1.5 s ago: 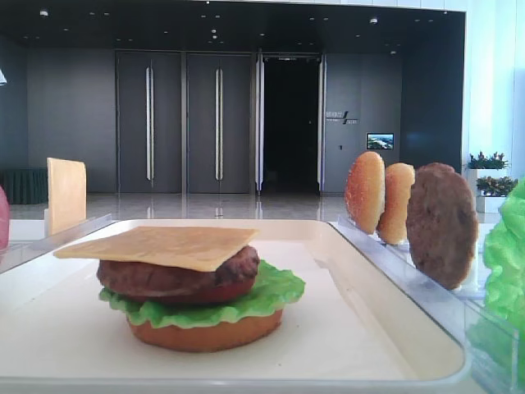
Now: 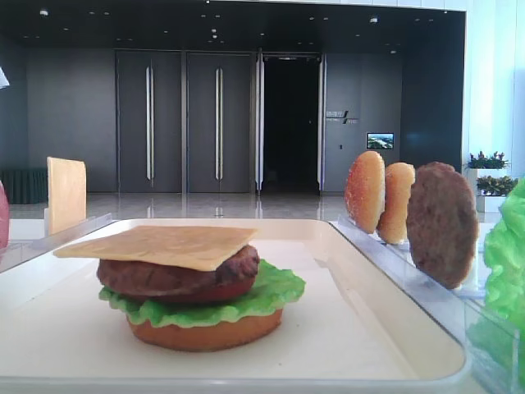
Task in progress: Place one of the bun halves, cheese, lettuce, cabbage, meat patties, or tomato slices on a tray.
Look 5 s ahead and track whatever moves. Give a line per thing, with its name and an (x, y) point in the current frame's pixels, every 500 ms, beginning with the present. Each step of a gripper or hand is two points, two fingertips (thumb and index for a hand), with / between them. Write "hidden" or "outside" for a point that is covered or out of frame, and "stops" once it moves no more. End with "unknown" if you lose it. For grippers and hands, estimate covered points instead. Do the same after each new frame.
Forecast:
human hand on the right: outside outside outside outside outside outside outside outside outside (2, 202)/(11, 214) (18, 204)/(30, 216)
robot's right gripper: outside outside (498, 30)/outside (494, 35)/outside (373, 21)/(409, 28) (351, 16)/(392, 25) (362, 20)/(411, 28) (357, 64)/(404, 70) (354, 99)/(398, 105) (341, 124)/(384, 131) (334, 137)/(375, 145)

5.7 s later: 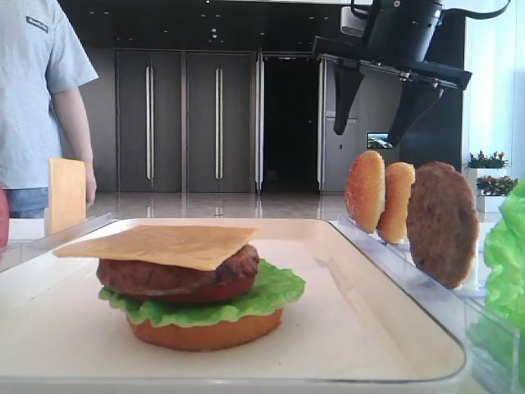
sesame top bun half: (365, 191) (365, 191) (364, 191) (362, 190) (362, 190) (367, 149) (383, 81) (394, 65) (397, 64) (399, 13) hidden
human hand on the right: (75, 199)/(86, 209) (97, 205)/(121, 217) (138, 213)/(162, 220) (141, 194)/(158, 205) (66, 83)/(60, 109) (106, 154)/(113, 179) (121, 139)/(122, 167) outside outside outside outside
human hand on the left: outside outside outside outside (2, 96)/(11, 109) (0, 72)/(15, 78) (0, 66)/(7, 75) (2, 58)/(12, 78) (1, 66)/(18, 77) (0, 69)/(14, 76) (3, 40)/(17, 47)
robot's right gripper: (343, 137)/(384, 145) (337, 163)/(379, 171) (333, 170)/(374, 178) (337, 172)/(371, 178) (352, 177)/(370, 179) (357, 139)/(375, 142) (370, 58)/(389, 62) (382, 42)/(402, 47) (383, 42)/(402, 47) outside outside

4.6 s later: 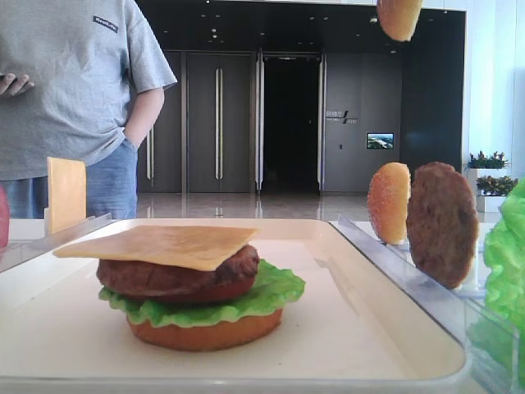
sesame top bun half: (399, 0) hidden hidden hidden hidden hidden hidden (74, 12) (153, 126) (149, 144) (150, 185)
human hand on the right: outside outside outside outside (93, 37)/(62, 66) (106, 58)/(85, 82) (125, 103)/(118, 122) (140, 155)/(143, 173) (138, 168)/(146, 178) outside (129, 150)/(139, 156)
human hand on the left: (0, 69)/(13, 76) (3, 33)/(18, 40) (3, 11)/(22, 21) (6, 10)/(22, 22) (26, 20)/(38, 38) outside outside outside outside outside outside
robot's right gripper: outside outside outside outside outside outside outside outside (173, 73)/(186, 111) (169, 95)/(181, 131) (169, 138)/(182, 173)

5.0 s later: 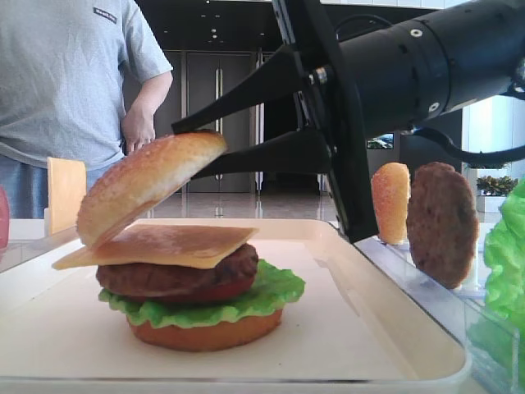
sesame top bun half: (148, 185) (164, 185) (179, 185) (195, 190) (210, 219) stops
human hand on the right: (129, 150)/(139, 156) (126, 148)/(133, 156) (122, 145)/(127, 155) (94, 96)/(94, 108) (64, 17)/(49, 27) (60, 3)/(39, 18) (62, 4)/(41, 19) (65, 5)/(44, 19) (68, 6)/(48, 20) (76, 7)/(56, 20) (84, 9)/(64, 21)
human hand on the left: outside outside outside (10, 56)/(19, 69) (36, 15)/(43, 32) (32, 4)/(31, 12) (33, 4)/(35, 9) (35, 4)/(40, 6) (37, 5)/(44, 3) (42, 4)/(51, 3) (47, 3)/(57, 2)
robot's right gripper: (169, 138)/(182, 173) (168, 135)/(184, 178) (172, 131)/(198, 193) (210, 126)/(244, 178) (240, 170)/(278, 214) (253, 184)/(292, 222) (291, 88)/(325, 118) (505, 79)/outside outside outside outside

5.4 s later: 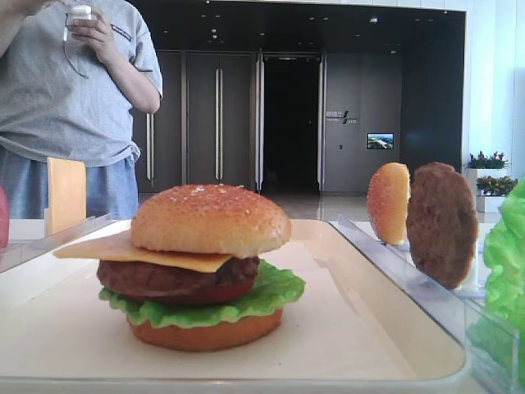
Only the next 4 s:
human hand on the right: (90, 10)/(71, 21) (83, 8)/(64, 23) (85, 27)/(69, 43) (102, 78)/(91, 92) (118, 129)/(113, 140) (121, 141)/(121, 154) (120, 136)/(124, 150) (130, 148)/(135, 158) (145, 165)/(152, 170)

